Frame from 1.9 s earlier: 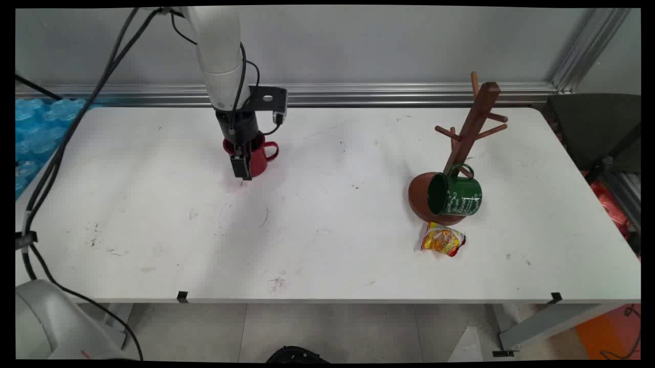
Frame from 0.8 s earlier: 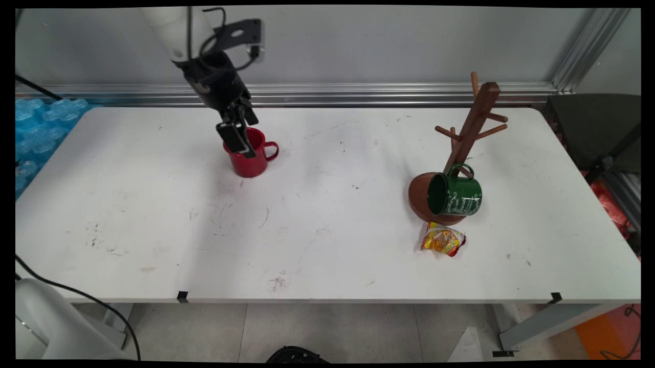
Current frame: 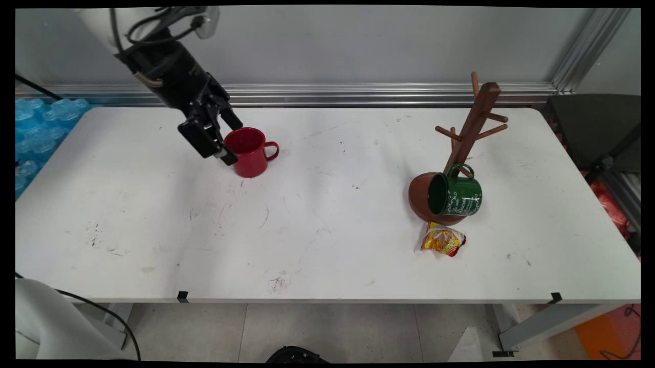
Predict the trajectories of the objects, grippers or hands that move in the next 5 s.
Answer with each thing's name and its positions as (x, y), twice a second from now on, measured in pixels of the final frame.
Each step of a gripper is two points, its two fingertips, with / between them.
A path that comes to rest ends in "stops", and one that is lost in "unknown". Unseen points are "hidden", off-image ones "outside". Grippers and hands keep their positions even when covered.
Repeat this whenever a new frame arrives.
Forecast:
robot gripper: (232, 162)/(238, 127) (240, 169)/(243, 134) (286, 177)/(280, 143) (356, 183)/(340, 153) (403, 191)/(381, 165) (437, 198)/(414, 173) (456, 200)/(433, 178) (462, 201)/(439, 180) (469, 201)/(446, 182) (471, 201)/(453, 187) (469, 201)/(462, 195)

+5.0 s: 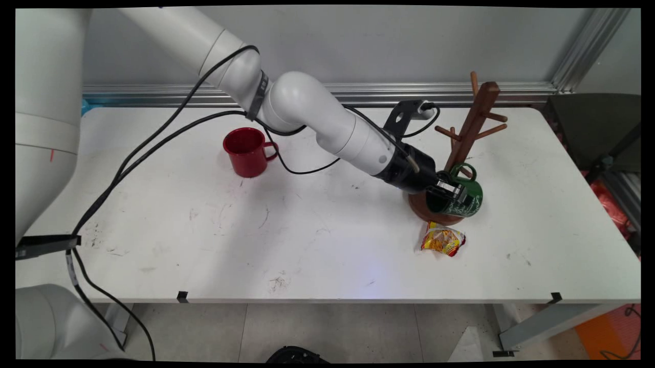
green mug: (456, 193) (463, 195) (467, 200) (451, 210) (412, 199) (369, 182) (336, 178) (303, 175) (273, 175) (257, 185) (246, 193)
robot gripper: (469, 201)/(462, 195) (476, 204)/(469, 198) (481, 210)/(473, 203) (462, 221)/(455, 214) (420, 215)/(415, 207) (376, 199)/(373, 192) (341, 196)/(339, 189) (305, 193)/(305, 186) (274, 194)/(275, 187) (256, 206)/(257, 198) (245, 214)/(247, 205)

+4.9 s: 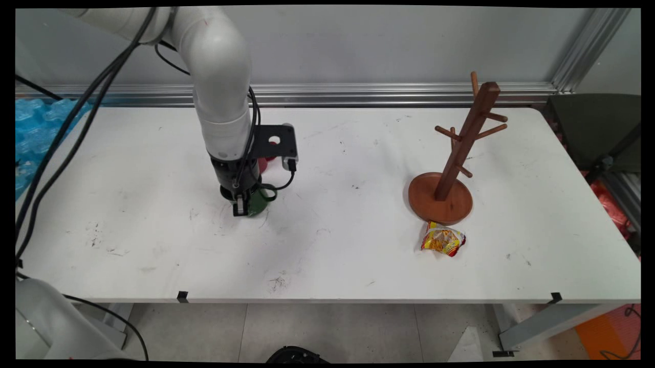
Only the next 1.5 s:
green mug: (247, 192) (244, 196) (241, 200) (238, 202)
robot gripper: (246, 213)/(248, 205) (243, 218)/(246, 203) (239, 224)/(245, 200) (237, 228)/(244, 198)

